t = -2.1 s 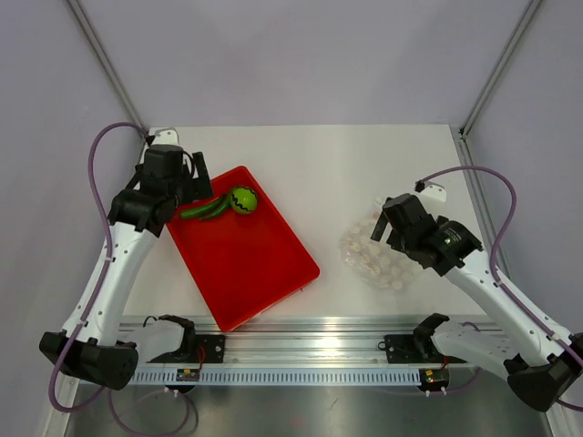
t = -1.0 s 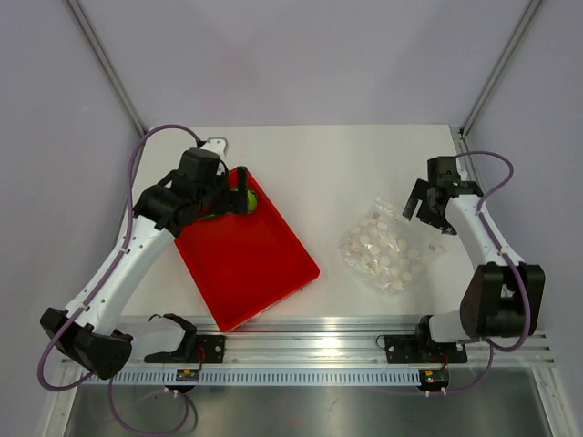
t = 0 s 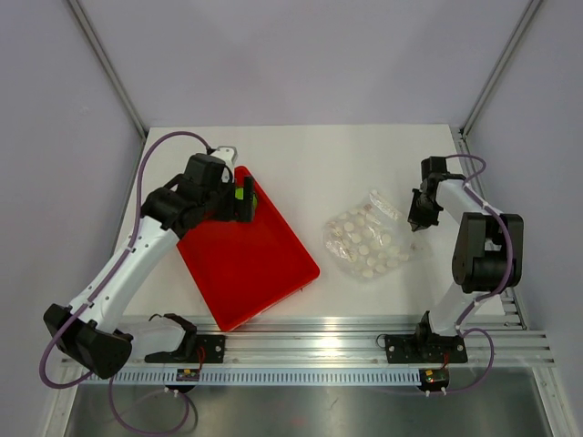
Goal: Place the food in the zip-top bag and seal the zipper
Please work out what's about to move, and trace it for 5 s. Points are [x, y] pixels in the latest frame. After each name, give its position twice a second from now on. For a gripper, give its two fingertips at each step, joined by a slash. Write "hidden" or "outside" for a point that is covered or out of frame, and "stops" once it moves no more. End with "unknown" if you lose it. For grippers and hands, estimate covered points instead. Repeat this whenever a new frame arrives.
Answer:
clear dotted zip-top bag: [372, 238] [371, 237] [369, 236] [363, 231] [363, 224] [364, 221] [360, 212] [346, 219] [333, 230] stops
robot's left gripper: [220, 209]/[253, 212] [230, 209]/[262, 213] [246, 209]/[278, 216] [251, 212]/[282, 219] [253, 213]/[284, 221] [256, 216]/[287, 223] [285, 198]/[314, 203] [325, 187]/[350, 183] [337, 194]/[362, 188] [337, 199]/[353, 196] [347, 204]/[347, 204]
robot's right gripper: [414, 229]/[414, 229] [408, 226]/[408, 226] [395, 225]/[418, 237] [409, 229]/[409, 229] [395, 226]/[416, 236] [402, 234]/[402, 234] [386, 220]/[386, 220] [381, 218]/[381, 218] [363, 228]/[363, 228] [362, 227]/[362, 227] [354, 226]/[370, 226]

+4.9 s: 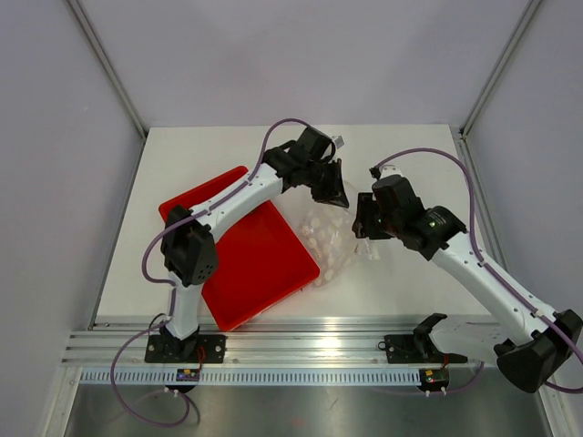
clear dotted zip-top bag: [333, 234] [339, 225] [350, 215] [367, 210] [361, 221] [353, 223] [349, 221] [346, 221] [343, 221] [340, 221] [330, 219]
green toy watermelon: hidden [243, 200] [243, 200] [243, 200] [243, 200] [243, 200] [243, 200] [243, 200] [242, 201] [240, 201] [256, 197]
robot's left gripper: [347, 204]/[347, 204] [350, 203]/[350, 203] [352, 195]/[352, 195] [346, 201]/[346, 201] [324, 208]/[331, 210] [291, 197]/[311, 202] [215, 194]/[244, 187] [223, 204]/[248, 190] [230, 206]/[252, 191] [231, 208]/[251, 196] [239, 195]/[260, 187]
robot's right gripper: [354, 227]/[369, 227] [361, 208]/[383, 210] [362, 213]/[373, 215] [394, 209]/[394, 209] [379, 216]/[379, 216] [354, 213]/[354, 213] [343, 212]/[343, 212] [341, 210]/[341, 210] [337, 211]/[337, 211] [335, 212]/[335, 212] [327, 210]/[327, 210]

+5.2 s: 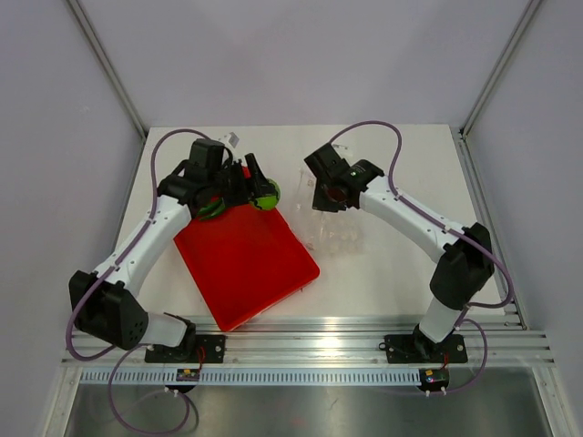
clear dotted zip-top bag: [326, 218] [314, 219] [307, 222] [305, 222] [304, 219] [305, 216] stops
green toy watermelon: [265, 195] [284, 205] [288, 212] [305, 223] [321, 232] [323, 233] [325, 235] stops
green chili pepper: [220, 208] hidden hidden hidden [220, 208] [220, 208] [222, 209] [229, 210] [235, 193] [253, 165] [282, 176]
robot's left gripper: [253, 199]/[274, 191] [279, 210]/[298, 203] [275, 217]/[298, 209] [268, 195]/[296, 195] [225, 194]/[251, 187] [215, 206]/[243, 209] [219, 194]/[244, 201] [231, 204]/[239, 205] [232, 192]/[237, 192] [261, 164]/[265, 164] [286, 174]/[288, 175]
robot's right gripper: [321, 208]/[321, 208] [310, 207]/[310, 207] [304, 207]/[304, 207] [307, 209]/[307, 209] [308, 208]/[308, 208] [310, 207]/[310, 207] stops

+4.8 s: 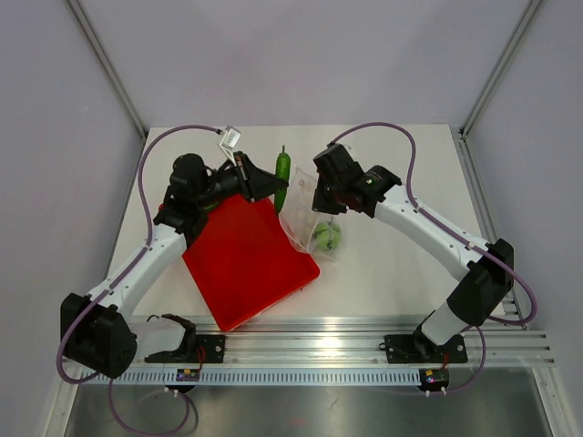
green chili pepper: [281, 179] [283, 169] [302, 210] [311, 230] [311, 230] [312, 231] [312, 232] stops
green chili pepper: [202, 209] [202, 209] hidden hidden [202, 209] [202, 209] [202, 209] [203, 209] [204, 207] [214, 187] [219, 185]
red plastic tray: [238, 247] [238, 247] [238, 247] [238, 247] [238, 247] [238, 247] [238, 247] [238, 247] [238, 247] [232, 228] [229, 221]
robot's left gripper: [284, 179]/[287, 181] [287, 169]/[289, 171] [298, 188]/[304, 191] [274, 161]/[293, 168] [202, 167]/[234, 158] [191, 205]/[222, 201] [187, 221]/[211, 207] [197, 228]/[210, 206] [197, 222]/[204, 200] [206, 195]/[217, 180] [205, 189]/[227, 177]

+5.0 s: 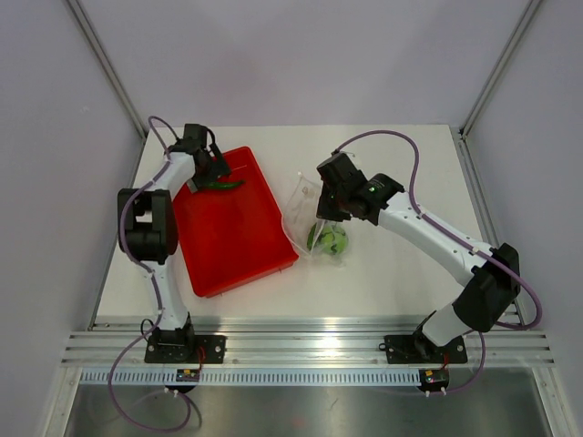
clear dotted zip-top bag: [313, 221] [314, 223] [318, 223] [323, 227] [324, 228] [325, 229] [325, 232] [326, 232] [328, 230] [311, 225] [293, 221]
green toy watermelon: [333, 240] [335, 241] [337, 241] [341, 245] [342, 247] [344, 247] [349, 248] [351, 248] [352, 248] [336, 244] [317, 239]
green chili pepper: [313, 236] [314, 237] [317, 238] [323, 240] [324, 241] [326, 242] [331, 244] [333, 243] [335, 243] [318, 238] [301, 234]
green chili pepper: [219, 185] [219, 185] [219, 185] [219, 186] [219, 186] [219, 186] [219, 186] [216, 197] [216, 199] [225, 185] [242, 183]
robot's left gripper: [205, 189]/[227, 177] [220, 220]/[246, 209] [193, 261]/[221, 249] [182, 228]/[210, 216] [199, 198]/[219, 180] [202, 200]/[217, 182] [197, 192]/[210, 175] [199, 201]/[207, 191] [205, 201]/[206, 199] [215, 168]/[219, 166] [231, 162]/[235, 162]
robot's right gripper: [320, 214]/[320, 214] [319, 216]/[319, 216] [322, 217]/[322, 217] [329, 221]/[329, 221] [329, 222]/[329, 222] [329, 225]/[329, 225] [329, 228]/[329, 228] [328, 226]/[328, 226] [330, 224]/[330, 224] [314, 219]/[314, 219] [287, 209]/[287, 209]

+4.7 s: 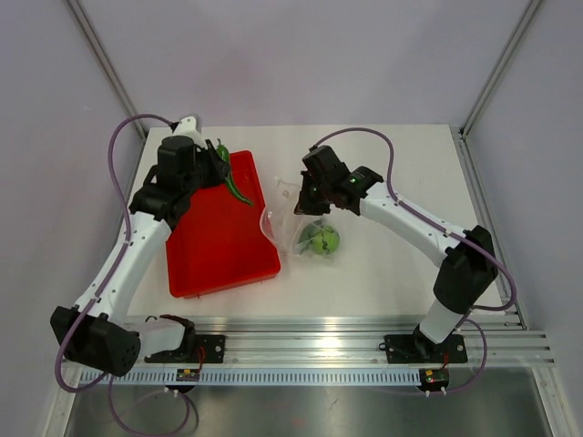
clear dotted zip-top bag: [299, 221] [289, 221] [281, 217] [280, 212] [284, 216] [291, 221] [302, 227] [306, 229] [307, 230] [303, 228] [296, 224]
green toy watermelon: [325, 240] [311, 238] [297, 233] [295, 233] [300, 241] [305, 245] [318, 250] [320, 250] [322, 249] [316, 250] [302, 252]
green chili pepper: [307, 235] [296, 233] [284, 227] [281, 225] [286, 232] [290, 236] [304, 241] [307, 239] [310, 237] [306, 239] [297, 243]
green chili pepper: [230, 178] [252, 188] [265, 197] [270, 210] [277, 224] [283, 227] [297, 236] [303, 238] [307, 239] [304, 240] [295, 241]
robot's left gripper: [223, 167]/[228, 166] [244, 170]/[249, 170] [260, 184]/[266, 185] [257, 192]/[278, 197] [249, 188]/[273, 193] [252, 213]/[268, 214] [285, 220]/[285, 220] [292, 220]/[292, 220] [290, 221]/[290, 221] [288, 218]/[288, 218] [288, 212]/[288, 212]
robot's right gripper: [297, 211]/[297, 211] [282, 208]/[282, 208] [279, 204]/[279, 204] [280, 200]/[280, 200] [284, 204]/[284, 204] [293, 211]/[293, 211] [297, 217]/[305, 219] [291, 207]/[304, 208] [285, 213]/[303, 214] [284, 206]/[301, 208] [287, 230]/[308, 226]

